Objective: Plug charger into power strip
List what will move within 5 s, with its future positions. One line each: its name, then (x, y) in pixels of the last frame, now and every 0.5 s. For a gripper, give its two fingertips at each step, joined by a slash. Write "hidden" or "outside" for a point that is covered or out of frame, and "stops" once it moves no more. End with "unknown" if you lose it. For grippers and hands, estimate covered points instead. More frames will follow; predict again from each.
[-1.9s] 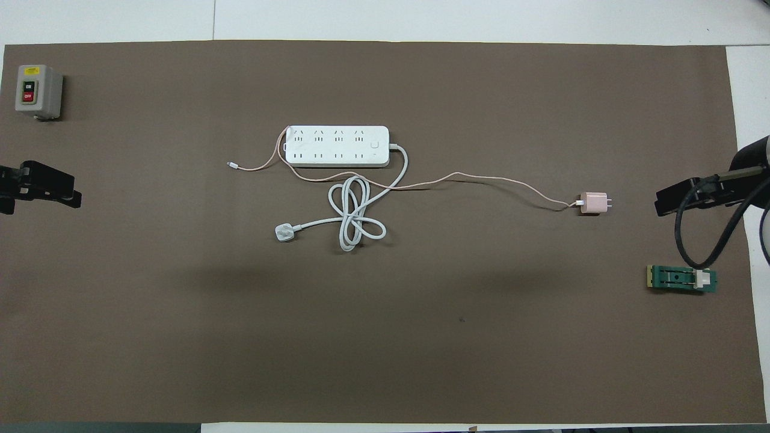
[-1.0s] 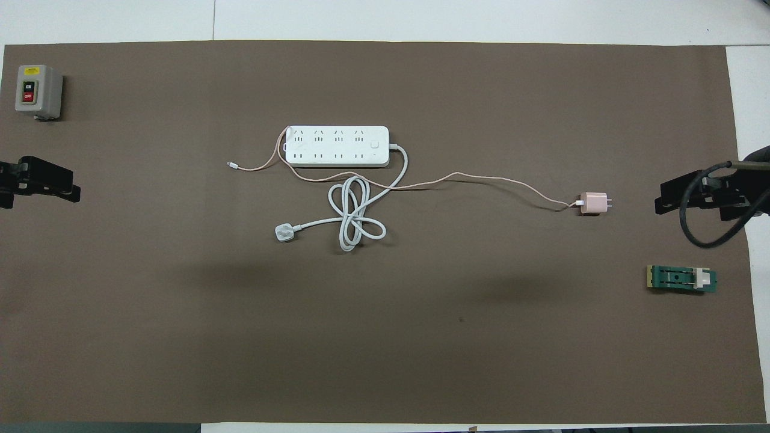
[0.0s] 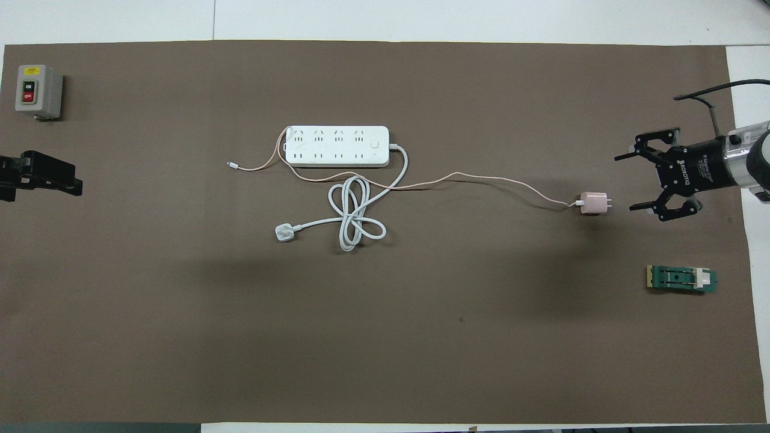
pink charger with cable: (593, 202) (593, 202) (593, 202) (593, 202) (593, 205) (567, 177) (474, 151) (366, 159) (318, 180) stops
robot's left gripper: (72, 188)/(7, 194) (78, 184)/(13, 189) (89, 184)/(24, 187) (99, 184)/(34, 186) (103, 184)/(39, 185) (117, 170)/(77, 178) (151, 141)/(139, 162) (197, 136)/(203, 162) (237, 157)/(247, 172) (271, 183)/(276, 188) (286, 190)/(295, 197)
robot's right gripper: (631, 205)/(616, 160) (613, 216)/(605, 174) (601, 224)/(592, 183) (596, 227)/(588, 190) (590, 218)/(586, 197) (573, 196)/(568, 173) (474, 164)/(469, 138) (352, 172)/(349, 144) (315, 197)/(311, 169) stops

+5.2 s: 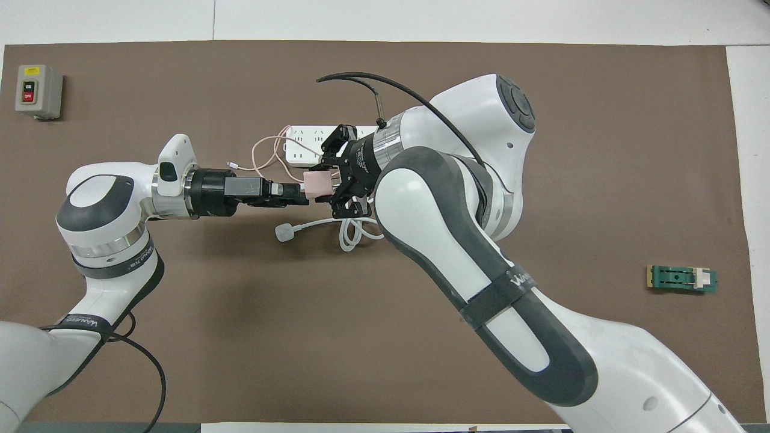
pink charger with cable: (318, 184) (318, 183) (318, 182) (311, 179) (258, 164) (132, 151) (126, 115) (198, 73) (255, 120) (289, 157) (309, 177)
robot's left gripper: (298, 189)/(306, 197) (311, 186)/(318, 194) (319, 185)/(321, 188) (319, 185)/(320, 187) (265, 167)/(265, 167) (132, 157)/(129, 154) (98, 112)/(89, 102) (197, 84)/(189, 70) (249, 130)/(244, 118) (283, 165)/(278, 152) (305, 186)/(298, 175)
robot's right gripper: (319, 200)/(314, 173) (319, 199)/(314, 172) (319, 199)/(314, 172) (318, 202)/(313, 165) (330, 194)/(324, 141) (446, 146)/(436, 90) (575, 140)/(527, 111) (658, 118)/(595, 124) (721, 181)/(654, 189) (712, 194)/(646, 200) (709, 194)/(643, 200)

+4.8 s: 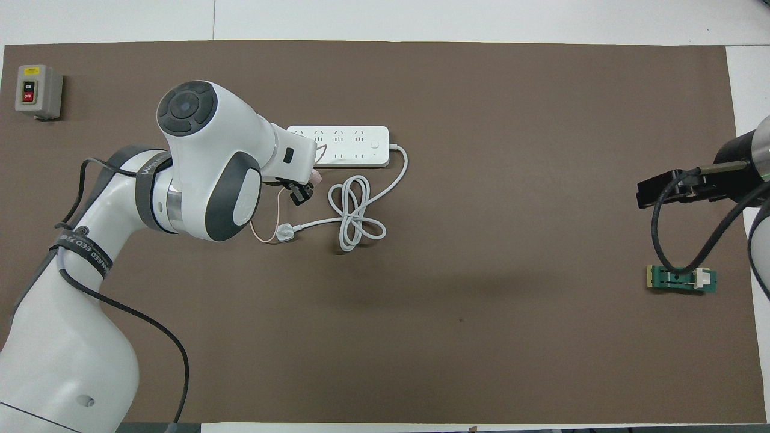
robot's left gripper: (305, 186)/(299, 174) (293, 173)/(286, 161) (284, 154)/(280, 141) (284, 158)/(282, 145) (287, 164)/(285, 151) (286, 168)/(283, 155) (286, 163)/(282, 150) (284, 159)/(280, 146) (288, 151)/(284, 139) (290, 157)/(286, 144) (291, 164)/(287, 151)
robot's right gripper: (709, 194)/(643, 200) (707, 193)/(641, 200) (708, 193)/(642, 200) (708, 193)/(642, 200) (707, 193)/(640, 200) (689, 193)/(624, 203) (690, 193)/(625, 203) (691, 193)/(625, 203) (691, 188)/(625, 197) stops

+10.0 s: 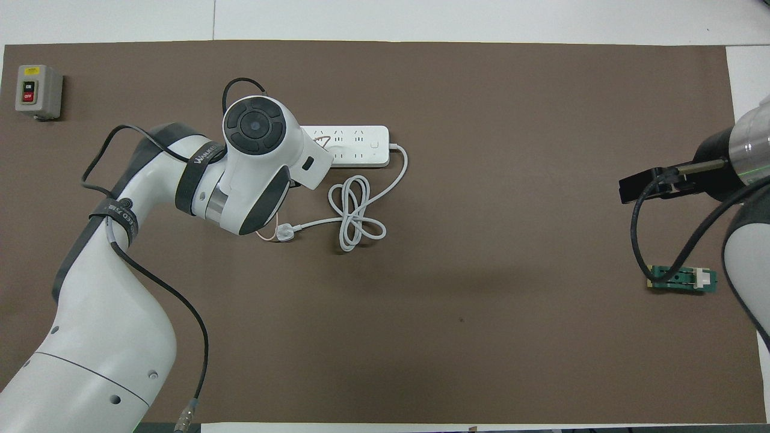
robot's left gripper: (290, 161)/(287, 148) (290, 161)/(287, 148) (289, 161)/(287, 148) (289, 162)/(288, 148) (289, 161)/(289, 148) (289, 160)/(289, 148) (289, 160)/(289, 147) (289, 160)/(290, 147) (289, 160)/(291, 147) (291, 171)/(295, 129) (269, 159)/(264, 110)

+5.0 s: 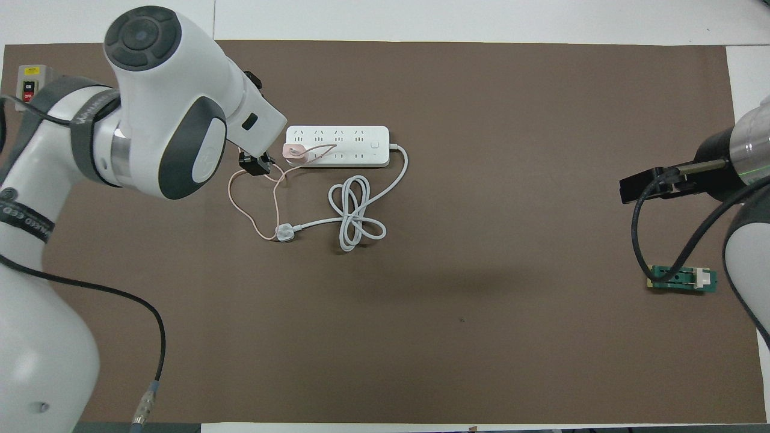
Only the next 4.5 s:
robot's left gripper: (266, 160)/(260, 111) (146, 172)/(115, 124) (98, 167)/(34, 154) (82, 170)/(13, 175) (67, 173)/outside (59, 180)/outside (54, 195)/outside (62, 191)/outside (64, 188)/outside (64, 185)/outside

